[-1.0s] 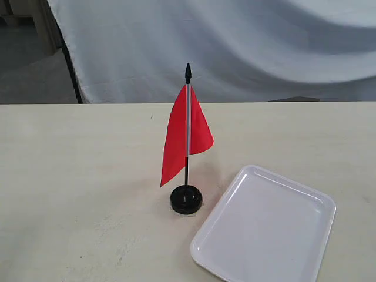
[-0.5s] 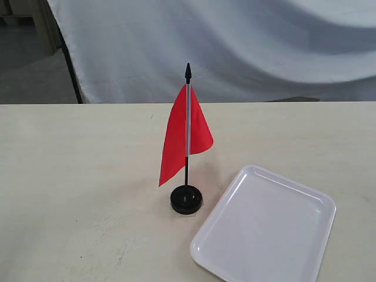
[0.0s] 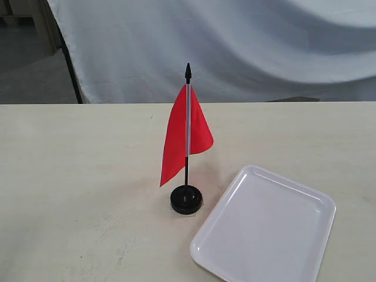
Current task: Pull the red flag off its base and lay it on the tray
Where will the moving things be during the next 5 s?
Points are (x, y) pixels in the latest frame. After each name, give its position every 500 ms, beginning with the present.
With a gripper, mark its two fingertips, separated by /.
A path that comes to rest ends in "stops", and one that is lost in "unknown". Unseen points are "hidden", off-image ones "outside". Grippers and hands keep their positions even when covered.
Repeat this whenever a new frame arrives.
red flag with pole: (186, 132) (186, 132) (186, 132) (186, 132) (186, 132) (188, 130) (203, 119) (238, 112) (265, 192) (259, 222) (258, 225)
robot's right gripper: outside outside (269, 146)/(269, 146) (195, 170)/(195, 170) (184, 176)/(214, 159) (178, 161)/(204, 150) (183, 157)/(184, 157) (268, 144)/(268, 142) (316, 179)/(316, 177) (300, 211)/(297, 206) (311, 226)/(303, 187)

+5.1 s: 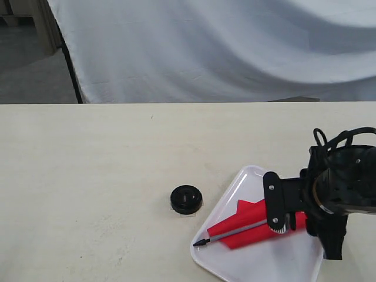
robot's right gripper: (317, 219)/(311, 185) (362, 180)/(362, 180) outside outside outside outside outside outside outside outside outside

